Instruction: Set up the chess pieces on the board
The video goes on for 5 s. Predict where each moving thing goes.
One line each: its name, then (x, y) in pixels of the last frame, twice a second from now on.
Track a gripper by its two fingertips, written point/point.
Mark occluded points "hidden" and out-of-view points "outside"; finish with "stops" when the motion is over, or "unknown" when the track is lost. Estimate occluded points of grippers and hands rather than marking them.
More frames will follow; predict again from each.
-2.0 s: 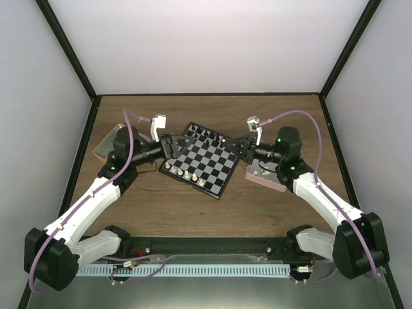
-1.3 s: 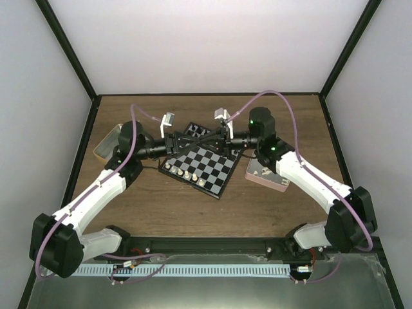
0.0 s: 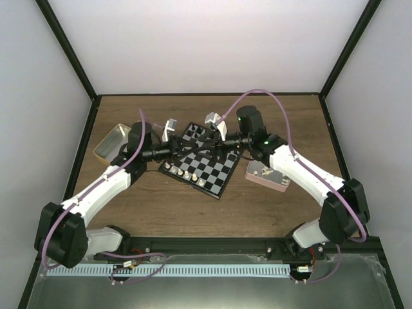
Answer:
white chess pawn: hidden (180, 151) hidden hidden hidden hidden hidden (172, 160) stops
left gripper: (196, 145)/(195, 148) (182, 152)/(181, 155) (178, 156)/(177, 159) (174, 156)/(172, 160) (173, 157)/(171, 160) (174, 157)/(171, 160) (174, 153)/(171, 158) (172, 134)/(169, 145) (170, 132)/(167, 145) stops
right gripper: (196, 139)/(196, 149) (216, 136)/(215, 147) (232, 140)/(232, 151) (244, 142)/(243, 152) (247, 142)/(245, 153) (246, 142)/(245, 153) (249, 142)/(247, 153) (267, 146)/(262, 157) (275, 163)/(271, 170) (276, 167)/(273, 172) (268, 167)/(265, 170)

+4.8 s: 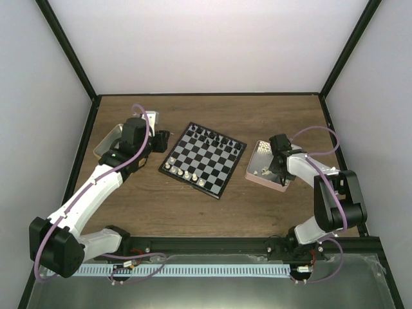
left gripper: (170, 132)/(167, 145) (164, 131)/(163, 145) (159, 129)/(159, 144) (153, 128)/(156, 143) (147, 127)/(151, 142) stops
right gripper: (276, 169)/(274, 173) (252, 163)/(249, 166) (227, 156)/(224, 159) (202, 151)/(200, 154) (182, 156)/(180, 157) (180, 161)/(177, 162) (180, 162)/(177, 164) (180, 162)/(177, 164) (180, 161)/(176, 164) (193, 161)/(189, 164) (231, 160)/(227, 165)

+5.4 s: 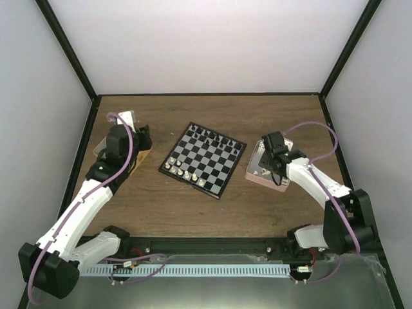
white chess knight: (265, 170) hidden hidden hidden hidden hidden hidden (242, 141) (202, 144) (190, 146) (190, 146)
left gripper: (148, 126)/(151, 142) (148, 126)/(151, 142) (148, 126)/(151, 142) (148, 126)/(151, 142) (148, 126)/(151, 142) (149, 126)/(152, 142) (154, 127)/(155, 141) (175, 130)/(171, 140) (190, 136)/(186, 143) (194, 140)/(190, 146) (193, 143)/(190, 147)
right gripper: (265, 160)/(260, 165) (266, 167)/(261, 171) (265, 166)/(261, 171) (264, 164)/(259, 169) (262, 167)/(258, 172) (261, 164)/(259, 168) (258, 154)/(256, 157) (242, 141)/(241, 145) (203, 144)/(202, 147) (192, 145)/(191, 148) (191, 145)/(191, 149)

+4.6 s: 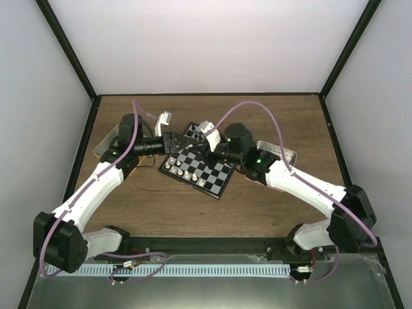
white chess knight: (189, 146) (191, 146) (187, 147) (189, 151) hidden hidden hidden hidden hidden hidden (209, 185)
left gripper: (194, 140)/(190, 147) (193, 144)/(191, 147) (187, 143)/(186, 147) (193, 154)/(191, 158) (208, 180)/(205, 184) (212, 184)/(208, 187) (212, 184)/(207, 186) (211, 184)/(207, 186) (211, 183)/(206, 186) (211, 178)/(205, 183) (193, 151)/(191, 162)
right gripper: (191, 145)/(191, 149) (191, 145)/(191, 149) (206, 141)/(202, 155) (232, 143)/(231, 156) (242, 142)/(238, 155) (243, 144)/(239, 156) (242, 144)/(239, 157) (242, 144)/(239, 157) (242, 144)/(239, 157) (243, 144)/(240, 157) (259, 152)/(255, 163)

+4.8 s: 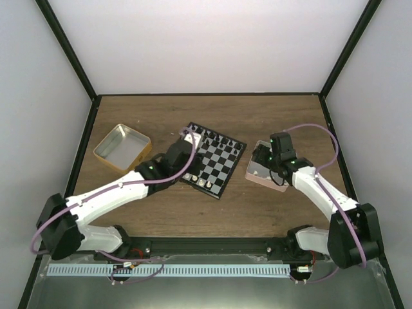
pink metal tin: (271, 166) (271, 166) (269, 171) (261, 184) (259, 187) stops
left gripper: (202, 158)/(199, 167) (174, 137)/(174, 151) (167, 132)/(167, 149) (166, 133)/(166, 150) (166, 134)/(166, 150) stops
right gripper: (257, 147)/(252, 158) (264, 163)/(260, 174) (263, 173)/(259, 183) (251, 185)/(247, 192) (248, 182)/(244, 190) (250, 173)/(246, 180) (251, 165)/(247, 171) (250, 163)/(246, 169) (249, 165)/(246, 170) (250, 167)/(246, 172) (249, 170)/(246, 174)

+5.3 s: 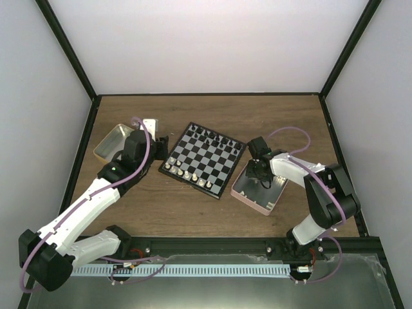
white chess pawn: (255, 180) hidden hidden (239, 157) (239, 157) hidden hidden hidden (241, 160) (229, 164) (217, 168)
left gripper: (168, 136)/(168, 152) (188, 140)/(182, 151) (218, 146)/(213, 155) (242, 152)/(238, 159) (241, 152)/(238, 159) (241, 154)/(239, 159) (240, 156)/(239, 160) (240, 157)/(239, 161) (241, 157)/(239, 160) (221, 155)/(220, 159) (200, 153)/(199, 157)
right gripper: (249, 173)/(247, 176) (250, 167)/(248, 171) (244, 161)/(243, 165) (239, 157)/(239, 160) (239, 157)/(239, 160) (239, 157)/(239, 161) (239, 158)/(238, 162) (239, 159)/(238, 162) (242, 164)/(240, 169) (236, 164)/(234, 170) (230, 163)/(227, 170)

